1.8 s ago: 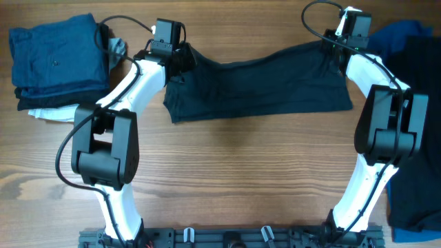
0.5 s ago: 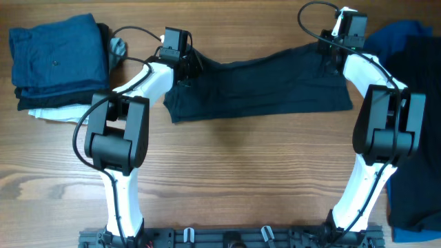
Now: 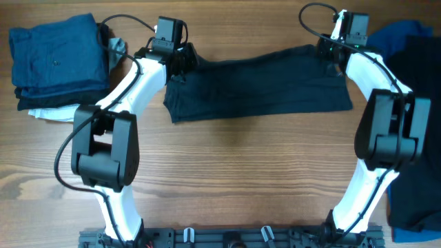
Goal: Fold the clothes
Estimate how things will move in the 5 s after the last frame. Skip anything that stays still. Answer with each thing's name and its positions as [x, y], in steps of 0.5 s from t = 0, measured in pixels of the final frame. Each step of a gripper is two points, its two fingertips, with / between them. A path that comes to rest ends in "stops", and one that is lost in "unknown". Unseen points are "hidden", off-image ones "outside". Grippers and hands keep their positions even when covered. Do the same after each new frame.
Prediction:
dark navy garment: [258, 87] [258, 87] [259, 87] [258, 87] [252, 86] [251, 87] [252, 88] [252, 88] [252, 88] [252, 87] [248, 82]
robot's left gripper: [190, 61]/[190, 61] [180, 66]/[185, 65] [195, 72]/[203, 73] [194, 73]/[194, 73] [188, 55]/[188, 55] [189, 62]/[191, 62] [186, 61]/[197, 65] [195, 70]/[206, 76] [194, 68]/[204, 74] [195, 69]/[195, 69] [179, 49]/[179, 49]
robot's right gripper: [325, 45]/[325, 45] [329, 53]/[329, 53] [329, 50]/[330, 50] [329, 50]/[330, 50] [328, 52]/[328, 52] [328, 52]/[328, 52] [328, 52]/[328, 52] [328, 52]/[328, 52] [328, 52]/[328, 52] [328, 52]/[328, 52] [329, 47]/[329, 47]

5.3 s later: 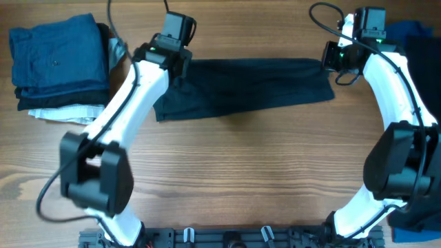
dark navy garment: [243, 86] [241, 94] [241, 94] [244, 96] [244, 96] [244, 96] [244, 97] stops
robot's left gripper: [166, 56]/[167, 56] [172, 84]/[173, 85] [177, 77]/[182, 77] [190, 75]/[198, 77] [191, 72]/[198, 75] [191, 73]/[191, 73] [176, 78]/[176, 78] [172, 105]/[172, 105] [173, 106]/[173, 106] [194, 83]/[194, 83] [179, 88]/[179, 88]
robot's right gripper: [327, 61]/[328, 61] [328, 89]/[328, 89] [326, 99]/[327, 99] [323, 91]/[324, 91] [323, 91]/[324, 91] [324, 91]/[325, 91] [326, 93]/[326, 93] [330, 93]/[330, 93] [325, 95]/[338, 98] [303, 64]/[304, 64] [245, 78]/[245, 78]

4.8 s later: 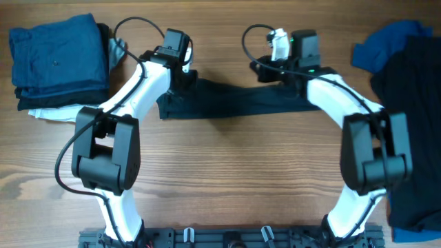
robot's left gripper: [187, 89]/[187, 89] [177, 89]/[177, 89] [177, 89]/[177, 89] [177, 89]/[177, 89] [177, 89]/[177, 89] [177, 89]/[177, 89] [177, 87]/[177, 87] [183, 83]/[184, 83] [161, 76]/[177, 74] [164, 84]/[167, 84] [161, 83]/[161, 83]
robot's right gripper: [251, 66]/[251, 66] [250, 88]/[250, 88] [253, 119]/[253, 119] [267, 87]/[267, 87] [277, 92]/[277, 92] [279, 100]/[279, 100] [285, 103]/[286, 103] [311, 102]/[311, 102] stops

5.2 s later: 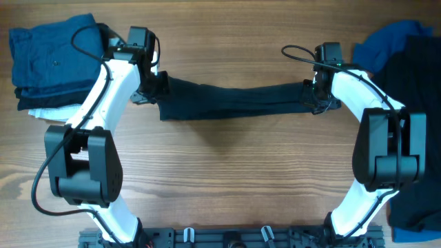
robot's left gripper: [159, 99]/[159, 99] [147, 100]/[170, 95] [155, 92]/[172, 88] [155, 92]/[173, 88] [150, 86]/[169, 82] [130, 76]/[152, 69] [129, 78]/[152, 70] stops
robot's right gripper: [311, 102]/[311, 102] [310, 97]/[312, 97] [327, 83]/[347, 88] [324, 92]/[327, 92] [356, 80]/[356, 80] [306, 69]/[307, 69] [248, 87]/[256, 87] [274, 82]/[274, 82] [272, 88]/[272, 88] [244, 103]/[245, 103] [284, 63]/[297, 64]

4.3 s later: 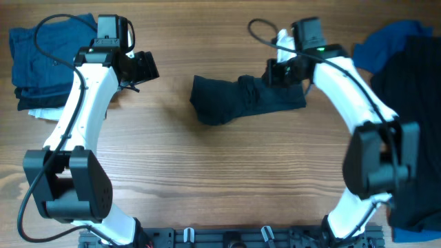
dark navy garment: [245, 99] [245, 99] [245, 99] [249, 99] [270, 92] [290, 84] [281, 87] [271, 90] [269, 90] [266, 91] [265, 92]
robot's left gripper: [129, 79]/[153, 71] [128, 79]/[153, 71] [128, 80]/[154, 72] [128, 83]/[154, 74] [125, 84]/[152, 76] [123, 80]/[154, 71] [123, 79]/[155, 69] [187, 50]/[188, 50] [256, 89]/[257, 89] [254, 91]/[255, 91] [278, 97]/[279, 98]
robot's right gripper: [261, 81]/[261, 81] [253, 83]/[255, 83] [301, 83]/[318, 87] [291, 90]/[296, 90] [340, 72]/[340, 72] [290, 67]/[291, 67] [259, 85]/[261, 85] [295, 60]/[324, 65] [324, 54]/[353, 63] stops

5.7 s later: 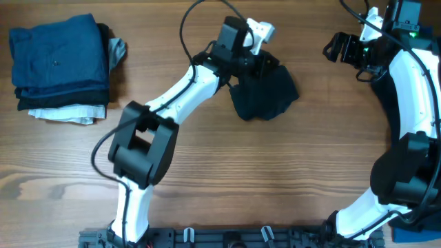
dark navy garment: [264, 93] [264, 93] [264, 93] [264, 94] [265, 96] [265, 96] [259, 88] [226, 47] [115, 32] [68, 49] [62, 54]
robot's left gripper: [275, 62]/[277, 63] [259, 62]/[269, 65] [241, 54]/[261, 74] [236, 85]/[254, 103] [236, 86]/[260, 102] [242, 81]/[260, 102] [258, 95]/[260, 98] [231, 58]/[233, 59] [89, 20]/[91, 21] [63, 63]/[64, 63] [18, 63]/[50, 49]

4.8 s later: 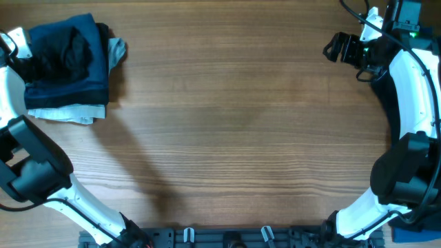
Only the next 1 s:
dark navy garment: [61, 54] [65, 56] [69, 57]
robot's left gripper: [38, 71]/[57, 62] [25, 44]/[34, 37] [96, 56]/[96, 55]

